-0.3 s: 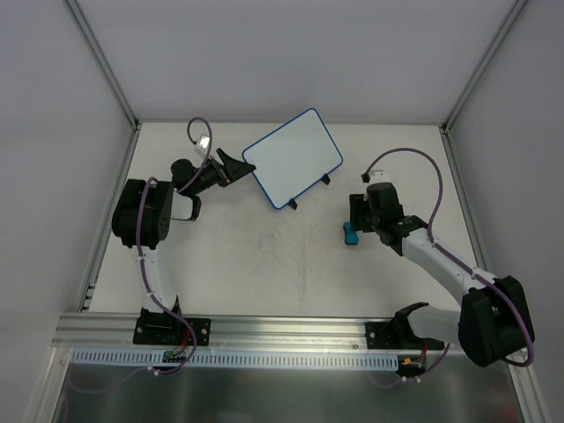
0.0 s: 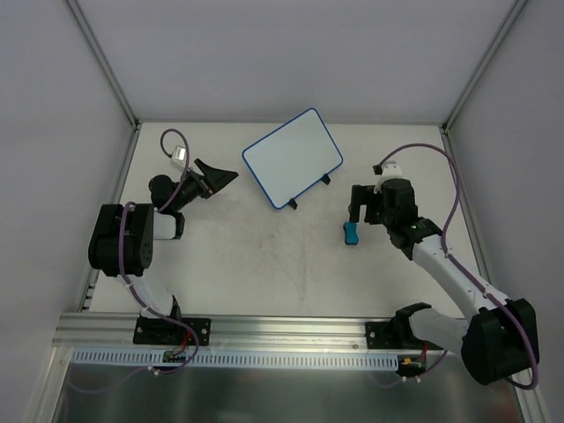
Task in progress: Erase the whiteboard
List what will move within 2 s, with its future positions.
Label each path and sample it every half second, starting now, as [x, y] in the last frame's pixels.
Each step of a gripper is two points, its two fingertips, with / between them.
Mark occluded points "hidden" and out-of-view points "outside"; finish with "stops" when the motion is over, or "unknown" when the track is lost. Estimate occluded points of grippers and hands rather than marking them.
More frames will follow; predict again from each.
left gripper: [238, 174]/[233, 179] [224, 191]/[219, 198] [222, 221]/[217, 229] [225, 233]/[220, 241] [227, 236]/[220, 244]
right gripper: [353, 221]/[369, 224] [365, 228]/[381, 232] [371, 243]/[388, 248] [372, 252]/[388, 256] [372, 256]/[388, 259]

